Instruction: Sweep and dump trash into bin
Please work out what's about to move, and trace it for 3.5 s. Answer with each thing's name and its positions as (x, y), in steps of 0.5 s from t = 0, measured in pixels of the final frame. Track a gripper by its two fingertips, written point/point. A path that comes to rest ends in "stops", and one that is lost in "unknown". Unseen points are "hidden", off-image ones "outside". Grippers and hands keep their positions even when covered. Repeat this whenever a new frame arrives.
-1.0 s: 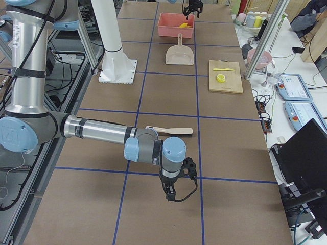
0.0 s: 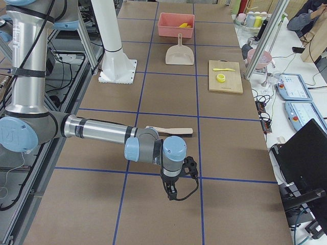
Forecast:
robot's left gripper: outside outside outside outside outside/(188, 3) stops
robot's right gripper: (166, 177)/(170, 196) (166, 178)/(170, 196) (166, 175)/(171, 193) (166, 170)/(169, 189) (172, 166)/(170, 185) stops

